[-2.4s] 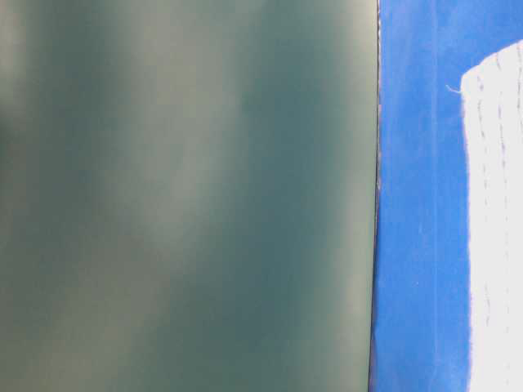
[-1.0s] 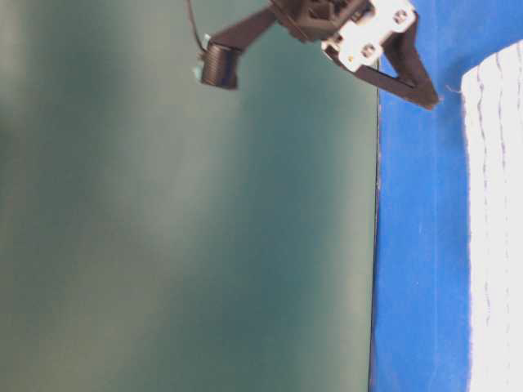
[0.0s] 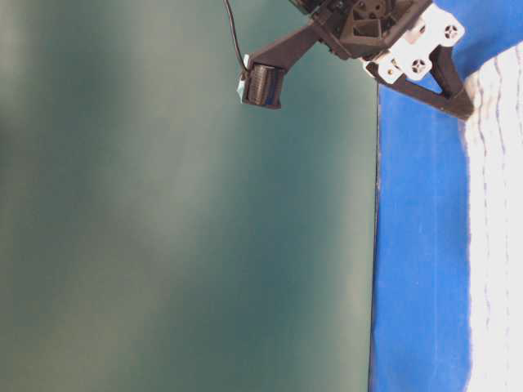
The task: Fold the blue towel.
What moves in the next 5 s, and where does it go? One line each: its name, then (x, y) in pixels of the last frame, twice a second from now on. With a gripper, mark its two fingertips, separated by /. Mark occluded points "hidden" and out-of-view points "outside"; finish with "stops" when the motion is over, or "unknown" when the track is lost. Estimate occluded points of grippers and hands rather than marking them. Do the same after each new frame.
white towel with blue stripes: (497, 220) (491, 210) (489, 200) (512, 118) hidden hidden hidden hidden hidden hidden hidden
right gripper: (467, 118)/(472, 112) (440, 119)/(445, 113) (438, 112)/(443, 105) (492, 82)/(497, 73) outside outside (521, 34)/(521, 24) (510, 53)/(521, 45) (511, 62)/(521, 51) (518, 54)/(519, 41) (507, 55)/(512, 43)

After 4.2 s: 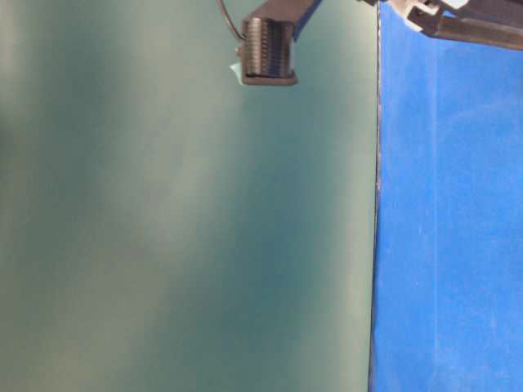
white towel with blue stripes: hidden hidden hidden (497, 110) (474, 153) (443, 218) (439, 178) (438, 108) (439, 100) (448, 150) (454, 181)
right gripper: (521, 54)/(521, 39) (513, 55)/(516, 42) (502, 55)/(509, 45) (467, 58)/(475, 50) (396, 66)/(404, 58) (325, 130)/(331, 123) (303, 142)/(308, 136) (292, 125)/(297, 120) (297, 122)/(303, 117) (313, 168)/(319, 162) (322, 194)/(328, 189)
left gripper: outside outside outside outside outside outside outside (373, 62)/(388, 67) (415, 62)/(431, 64) (473, 166)/(488, 172) (504, 224)/(521, 234)

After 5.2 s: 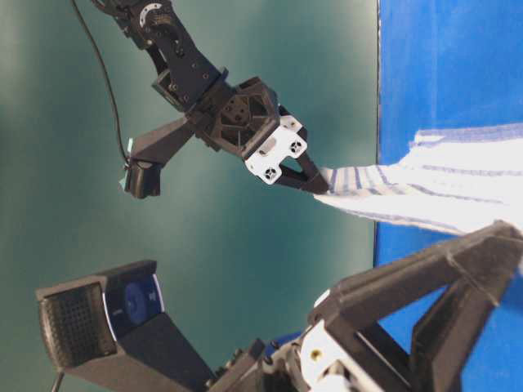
white towel with blue stripes: (454, 181) (469, 215) (469, 215) (469, 215) (469, 215) (469, 215) (469, 215) (460, 212) (458, 211) (480, 214) (496, 218)
right gripper: (323, 194)/(328, 189) (297, 176)/(303, 172) (241, 103)/(247, 99) (267, 113)/(274, 108) (322, 134)/(330, 129) (395, 153)/(401, 145) (421, 160)/(426, 152) (394, 158)/(400, 151) (392, 155)/(397, 147) (448, 146)/(455, 137) (500, 140)/(507, 131)
left gripper: (501, 222)/(521, 234) (411, 270)/(450, 299) (280, 280)/(293, 287) (286, 279)/(297, 285) (323, 265)/(332, 271) (392, 241)/(400, 247) (415, 237)/(422, 242) (397, 237)/(404, 242) (395, 247)/(403, 253) (462, 278)/(474, 287) (511, 312)/(516, 322)

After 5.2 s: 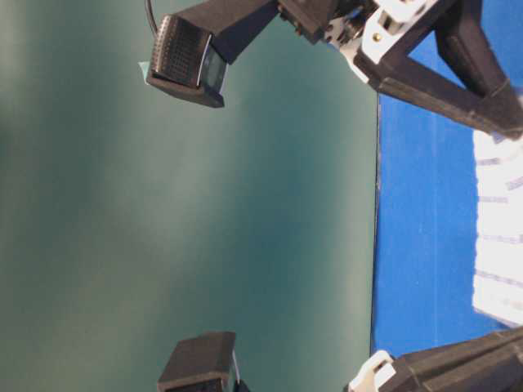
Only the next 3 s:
left gripper: (521, 325)/(521, 335) (521, 331)/(521, 347) outside outside outside outside outside

